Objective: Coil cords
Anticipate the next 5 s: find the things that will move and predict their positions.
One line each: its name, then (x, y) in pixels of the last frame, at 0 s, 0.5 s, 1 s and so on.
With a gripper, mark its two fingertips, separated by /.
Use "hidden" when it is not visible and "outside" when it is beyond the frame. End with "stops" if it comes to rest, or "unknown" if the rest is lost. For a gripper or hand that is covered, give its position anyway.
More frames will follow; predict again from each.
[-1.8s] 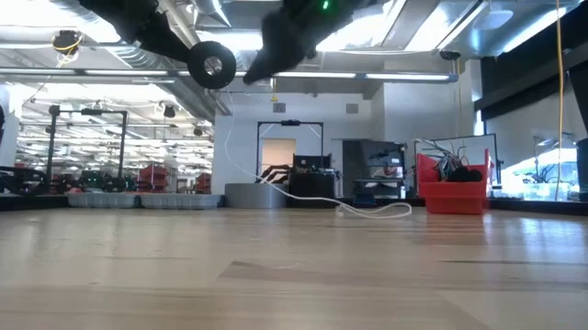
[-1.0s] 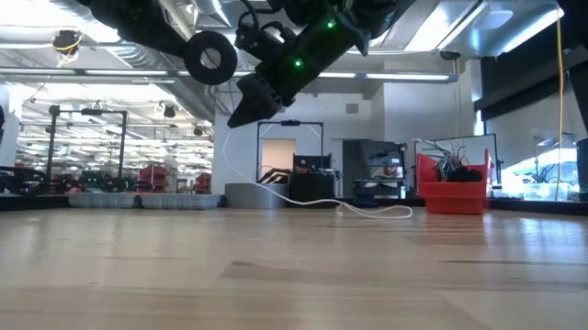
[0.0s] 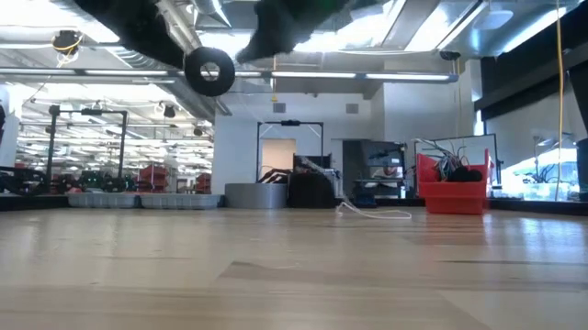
black spool: (210, 71) (227, 47) (220, 55) (219, 60) (217, 60) (210, 69) (196, 87) (187, 93) (191, 93) (204, 85) (217, 63)
white cord: (329, 182) (308, 191) (323, 183) (326, 182) (320, 187) (339, 188) (360, 190) (330, 195) (285, 196) (250, 205) (254, 204)
robot's left gripper: (194, 68)/(194, 68) (213, 45)/(213, 45) (205, 54)/(205, 54) (202, 65)/(202, 65) (200, 61)/(200, 61) (192, 65)/(192, 65) (182, 82)/(182, 82) (172, 85)/(172, 86) (172, 85)/(172, 85) (192, 80)/(192, 80) (202, 60)/(202, 60)
robot's right gripper: (245, 63)/(245, 63) (264, 88)/(264, 87) (305, 60)/(306, 60) outside (284, 70)/(284, 70) (356, 78)/(356, 78) (355, 16)/(356, 14) (292, 31)/(292, 31) (300, 71)/(302, 69) (315, 89)/(317, 84) (262, 86)/(269, 91)

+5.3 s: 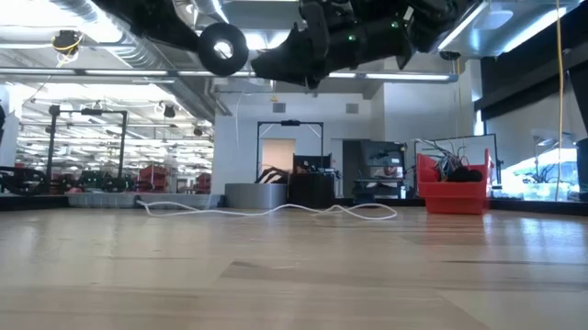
black spool: (222, 49) (226, 40) (229, 42) (226, 51) (232, 45) (239, 31) (238, 33) (221, 72) (232, 55) (220, 73) (208, 92)
white cord: (259, 202) (261, 202) (264, 200) (263, 197) (262, 190) (266, 190) (274, 198) (276, 191) (279, 191) (298, 186) (317, 182)
robot's left gripper: (207, 49)/(207, 49) (211, 42)/(211, 42) (214, 44)/(214, 43) (209, 52)/(209, 52) (216, 46)/(216, 46) (223, 31)/(223, 31) (221, 34)/(221, 34) (206, 67)/(206, 67) (215, 54)/(215, 54) (214, 48)/(214, 48) (192, 84)/(192, 84)
robot's right gripper: (254, 66)/(258, 74) (253, 61)/(257, 70) (253, 67)/(256, 70) (262, 62)/(262, 62) (249, 4)/(249, 4) (255, 43)/(255, 43) (279, 90)/(279, 90) (288, 32)/(288, 32) (278, 28)/(278, 28) (336, 75)/(336, 74) (304, 7)/(305, 7)

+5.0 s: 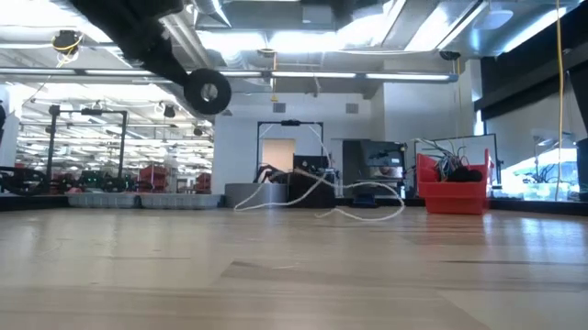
black spool: (208, 92) (212, 88) (219, 77) (223, 70) (223, 70) (224, 68) (226, 61) (224, 54) (223, 58) (228, 55) (236, 46)
white cord: (317, 182) (307, 176) (304, 188) (308, 197) (309, 193) (292, 191) (276, 204) (276, 205) (274, 203) (272, 198) (272, 196)
robot's left gripper: (192, 84)/(192, 84) (199, 80)/(200, 80) (204, 71)/(204, 71) (207, 64)/(207, 64) (207, 65)/(207, 65) (206, 66)/(206, 66) (211, 59)/(211, 59) (209, 52)/(209, 52) (209, 53)/(209, 53) (211, 60)/(211, 60) (220, 34)/(220, 34)
robot's right gripper: (304, 7)/(305, 7) outside (319, 78)/(324, 73) (296, 94)/(302, 92) (314, 90)/(315, 96) (329, 59)/(328, 69) (266, 80)/(272, 82) (250, 93)/(257, 94) (253, 96)/(254, 96) (238, 32)/(239, 32) (257, 71)/(257, 71)

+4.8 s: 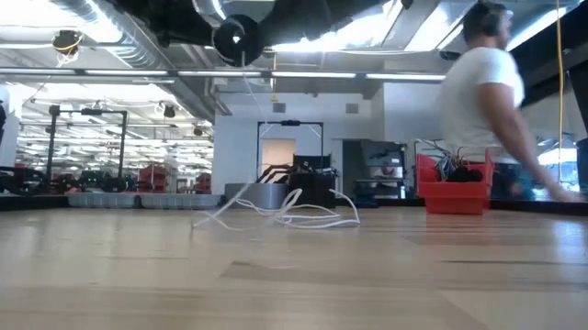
black spool: (238, 40) (232, 54) (227, 68) (223, 78) (224, 76) (210, 95) (202, 106) stops
white cord: (272, 196) (272, 196) (272, 196) (273, 197) (279, 201) (278, 198) (276, 195) (275, 196) (274, 202) (273, 208) (273, 208)
robot's left gripper: (222, 42)/(222, 41) (200, 36)/(200, 36) (193, 66)/(193, 66) (209, 72)/(209, 72) (210, 69)/(210, 69) (189, 92)/(189, 92) (188, 100)/(188, 100) stops
robot's right gripper: (239, 42)/(239, 42) (290, 84)/(290, 84) (278, 31)/(279, 31) (247, 3)/(247, 4) (285, 104)/(285, 104) (323, 76)/(323, 75) outside (287, 51)/(290, 50) (274, 42)/(278, 44) (286, 9)/(285, 18) outside/(271, 1)

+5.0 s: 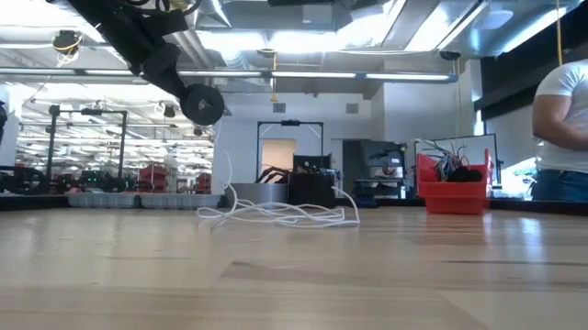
black spool: (202, 105) (206, 102) (216, 89) (224, 79) (221, 85) (218, 91) (226, 68) (206, 87) (216, 71) (214, 73) (203, 94)
white cord: (273, 208) (273, 208) (273, 208) (274, 207) (274, 206) (275, 205) (275, 205) (276, 204) (279, 202) (281, 200) (272, 194)
robot's left gripper: (187, 96)/(187, 97) (190, 94)/(190, 94) (202, 85)/(202, 85) (207, 74)/(207, 74) (203, 81)/(203, 81) (198, 88)/(198, 88) (216, 59)/(216, 59) (185, 85)/(185, 85) (203, 66)/(203, 66) (200, 65)/(200, 65) (186, 90)/(186, 90)
robot's right gripper: outside/(271, 1) (263, 76)/(270, 77) (232, 126)/(242, 128) (232, 127)/(241, 129) (236, 131)/(237, 131) (243, 85)/(243, 85) (254, 108)/(254, 108) (288, 95)/(288, 94) (245, 43)/(246, 43) (321, 79)/(322, 79) outside

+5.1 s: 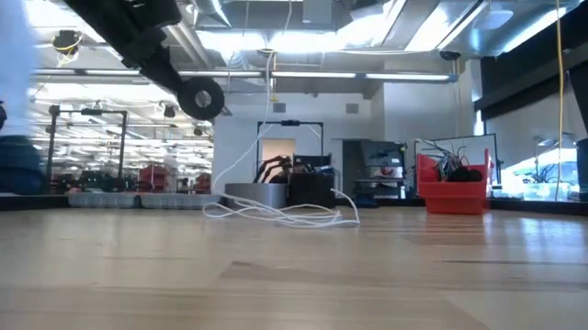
black spool: (201, 98) (189, 93) (194, 102) (198, 112) (201, 136) (201, 183) (203, 189) (206, 197) (208, 202) stops
white cord: (270, 192) (266, 191) (269, 192) (271, 193) (274, 192) (276, 189) (279, 203) (280, 209) stops
robot's left gripper: (186, 92)/(186, 92) (176, 102)/(176, 102) (176, 102)/(176, 102) (179, 100)/(179, 100) (199, 142)/(199, 142) (191, 180)/(191, 180) (187, 189)/(187, 189) (183, 179)/(178, 189) (192, 117)/(188, 122) (183, 70)/(177, 68) (179, 70)/(176, 68)
robot's right gripper: outside outside outside outside (288, 8)/(288, 8) (298, 29)/(298, 29) (296, 31)/(296, 34) (296, 31)/(296, 34) (300, 51)/(298, 53) (312, 70)/(310, 75) (375, 72)/(374, 78)

